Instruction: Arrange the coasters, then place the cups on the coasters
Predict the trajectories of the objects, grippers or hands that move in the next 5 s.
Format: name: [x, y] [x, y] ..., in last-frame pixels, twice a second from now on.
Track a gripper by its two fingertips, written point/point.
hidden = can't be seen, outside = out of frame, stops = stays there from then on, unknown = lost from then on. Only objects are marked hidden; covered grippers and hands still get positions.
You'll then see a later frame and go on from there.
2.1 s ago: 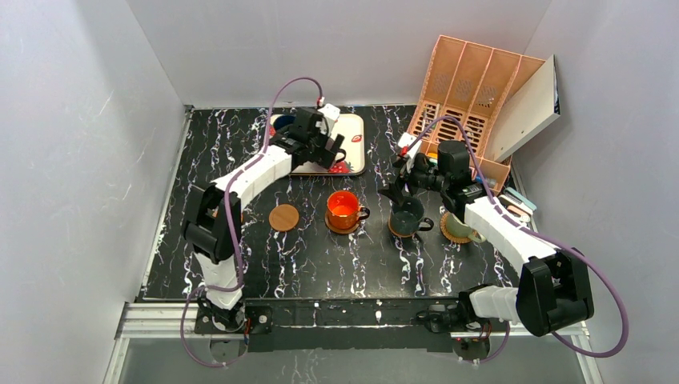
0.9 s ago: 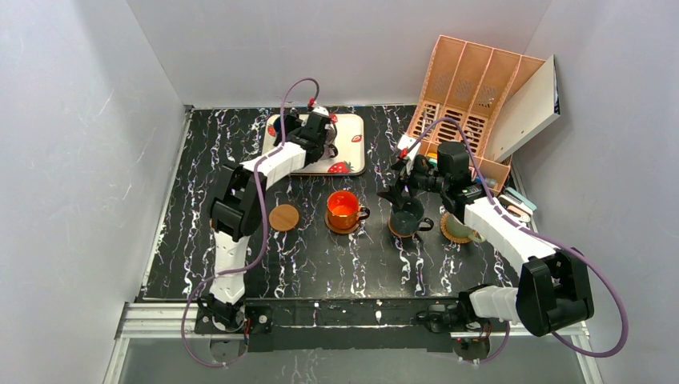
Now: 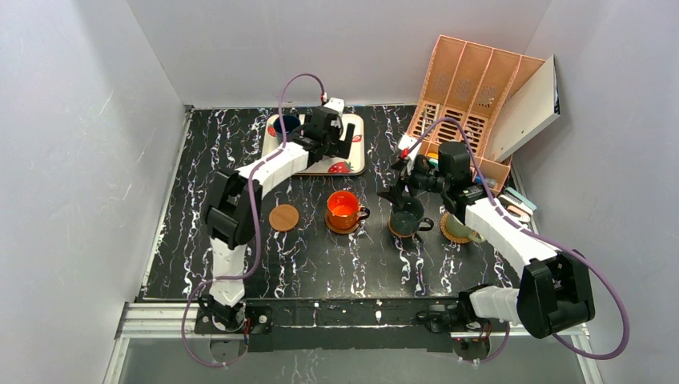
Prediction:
purple mug: [324, 139] [322, 139] [320, 139] [319, 139] [318, 139] [317, 139] [317, 139] [317, 139] [317, 139] [321, 134] [299, 131]
robot's left gripper: [317, 141]/[344, 148] [310, 141]/[337, 147] [297, 149]/[324, 156] [293, 143]/[321, 146] [304, 150]/[329, 152] [299, 150]/[318, 152] [304, 146]/[319, 148] [309, 147]/[317, 148] [312, 147]/[315, 147] [311, 149]/[314, 150] [289, 140]/[292, 140]

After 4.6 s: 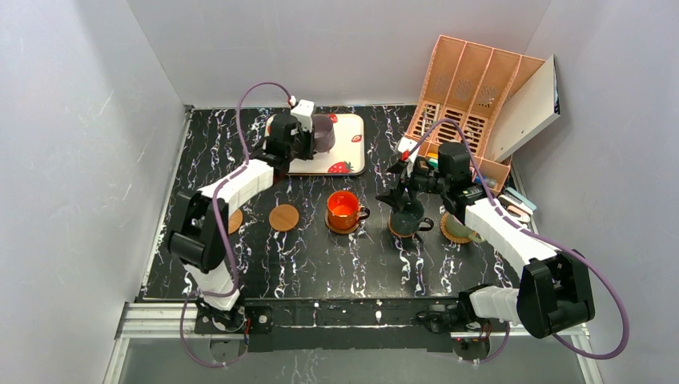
purple mug: [321, 133] [293, 131] [273, 149] [273, 170] [278, 185] [282, 199] [278, 200] [277, 206] stops
robot's left gripper: [311, 143]/[314, 144] [281, 144]/[285, 145] [263, 157]/[266, 158] [263, 183]/[266, 184] [270, 206]/[273, 208] [271, 209]/[274, 210] [264, 207]/[267, 208] [266, 214]/[268, 215] stops

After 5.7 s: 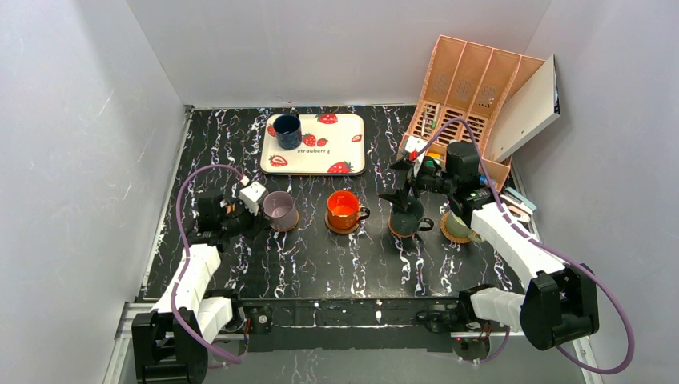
robot's left gripper: [268, 219]/[270, 220] [267, 218]/[270, 221] [267, 217]/[271, 220] [268, 217]/[271, 219] [268, 216]/[271, 218] [268, 216]/[271, 218] [268, 216]/[271, 218] [267, 214]/[272, 219] [266, 212]/[274, 220] [260, 208]/[280, 228] [250, 189]/[274, 211]

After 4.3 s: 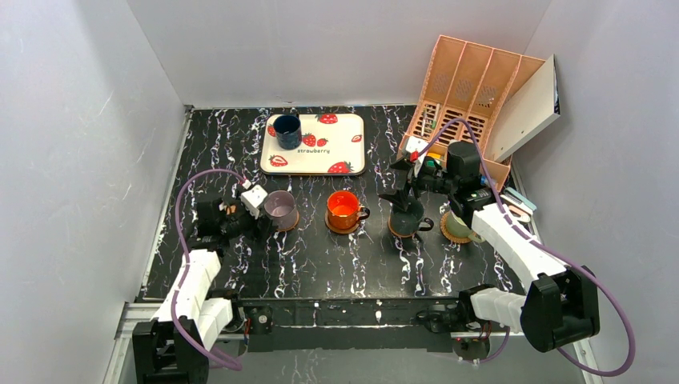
dark blue mug: [287, 132] [287, 132] [287, 132] [287, 132] [288, 132] [291, 132] [305, 131] [316, 130] stops
strawberry print tray: [313, 144] [313, 144] [313, 144] [313, 144] [313, 144] [313, 144] [322, 144] [331, 143] stops
robot's left gripper: [263, 210]/[278, 225] [256, 201]/[278, 223] [239, 157]/[266, 173] [227, 125]/[255, 127] [237, 126]/[263, 122] [248, 129]/[273, 123] [267, 144]/[291, 139] [283, 140]/[307, 139] [281, 105]/[307, 104] [293, 124]/[319, 127] [280, 124]/[303, 127]

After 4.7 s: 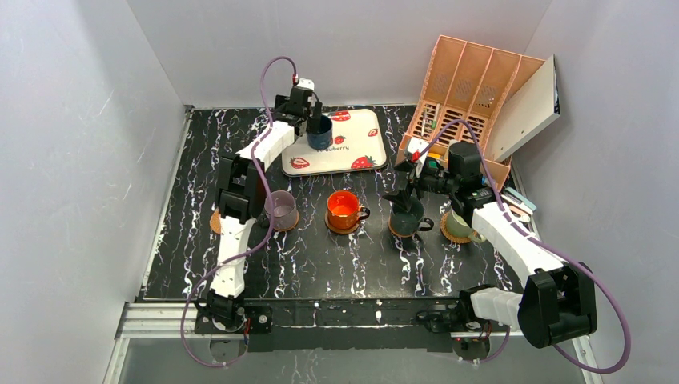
dark blue mug: [319, 132] [314, 138] [312, 144] [315, 147] [316, 147] stops
robot's left gripper: [282, 122]/[309, 126] [285, 134]/[302, 135] [299, 140]/[320, 141] [303, 142]/[324, 141] [293, 128]/[320, 127] [284, 114]/[311, 113] [283, 115]/[310, 115] [281, 119]/[308, 120] [279, 128]/[306, 129] [273, 133]/[300, 134] [272, 137]/[299, 139]

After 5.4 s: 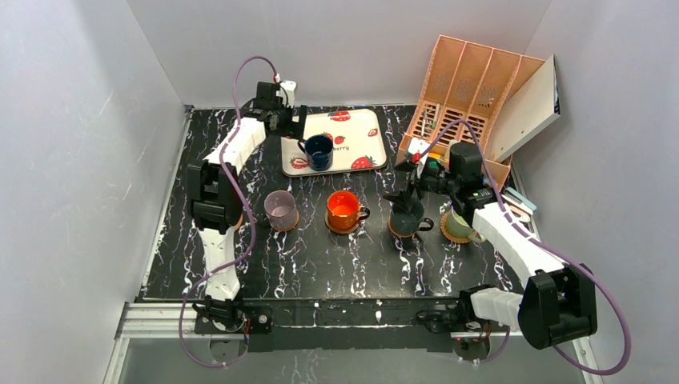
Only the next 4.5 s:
dark blue mug: [317, 153] [317, 153] [318, 153] [318, 153] [319, 153] [320, 152] [318, 151] [305, 140] [279, 127] [256, 141]
robot's left gripper: [276, 129]/[302, 134] [278, 126]/[303, 132] [280, 142]/[304, 150] [269, 129]/[295, 138] [288, 144]/[306, 157] [297, 151]/[311, 162] [310, 158]/[311, 160] [299, 153]/[301, 154] [276, 137]/[279, 138] [250, 153]/[253, 154]

